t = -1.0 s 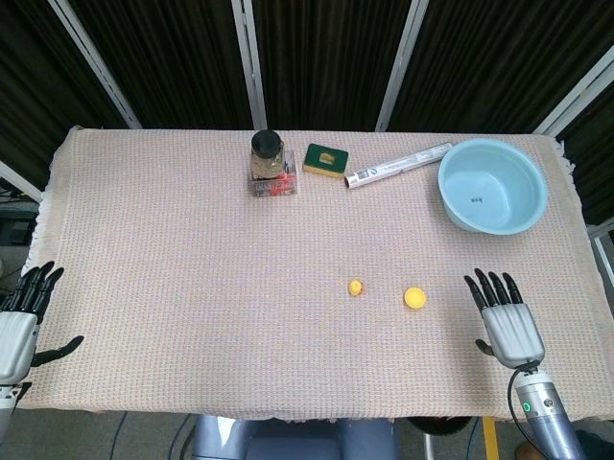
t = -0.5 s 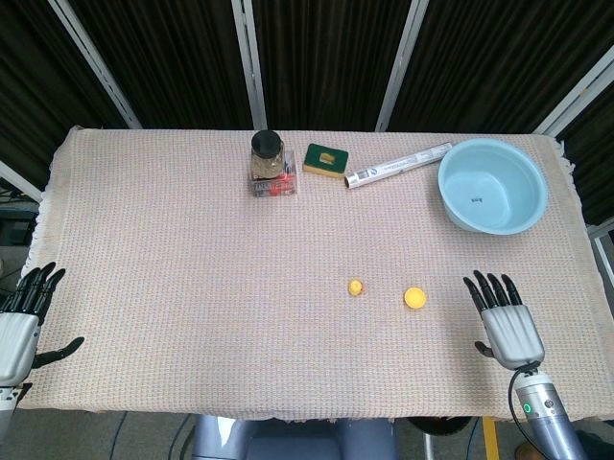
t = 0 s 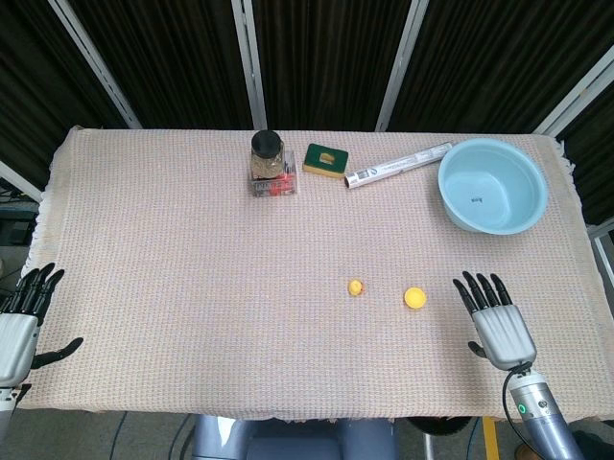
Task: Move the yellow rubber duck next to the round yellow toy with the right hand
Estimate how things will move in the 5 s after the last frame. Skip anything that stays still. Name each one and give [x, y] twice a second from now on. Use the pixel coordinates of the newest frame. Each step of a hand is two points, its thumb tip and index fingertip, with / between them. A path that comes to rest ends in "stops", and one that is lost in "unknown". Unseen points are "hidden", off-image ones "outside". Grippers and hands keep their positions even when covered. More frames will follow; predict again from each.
left robot hand: [82, 339]/[63, 271] [86, 338]/[70, 269] [90, 337]/[75, 268] [93, 338]/[79, 269] [95, 337]/[81, 268] [94, 336]/[80, 268] [95, 336]/[82, 267] stops
right robot hand: [469, 343]/[454, 280] [441, 333]/[429, 279] [415, 319]/[404, 274] [398, 308]/[390, 269] [387, 304]/[380, 267] [374, 303]/[366, 268] [366, 302]/[359, 269] [362, 299]/[355, 271] [360, 298]/[354, 275] [360, 297]/[354, 277] [368, 295]/[363, 274]

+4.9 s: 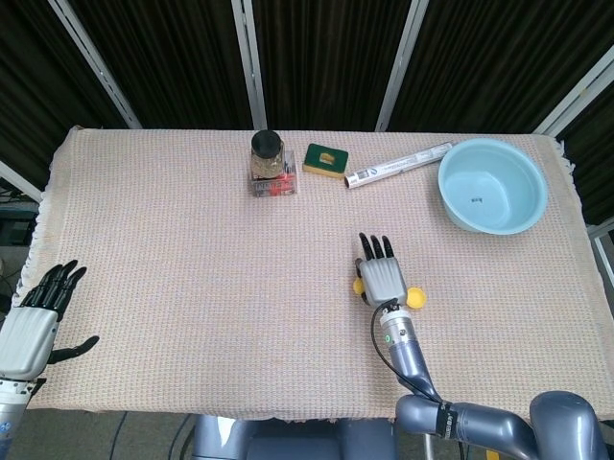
yellow rubber duck: [361, 286] [381, 287] [401, 292] [395, 302] [396, 298] [407, 300] [408, 300] [405, 297] [408, 298] stops
right robot hand: [364, 294]/[359, 274] [384, 297]/[380, 276] [404, 301]/[401, 281] [399, 311]/[395, 290] [400, 307]/[397, 287] [410, 309]/[408, 289] [411, 310]/[409, 289] [408, 307]/[406, 287] [411, 308]/[409, 287] stops

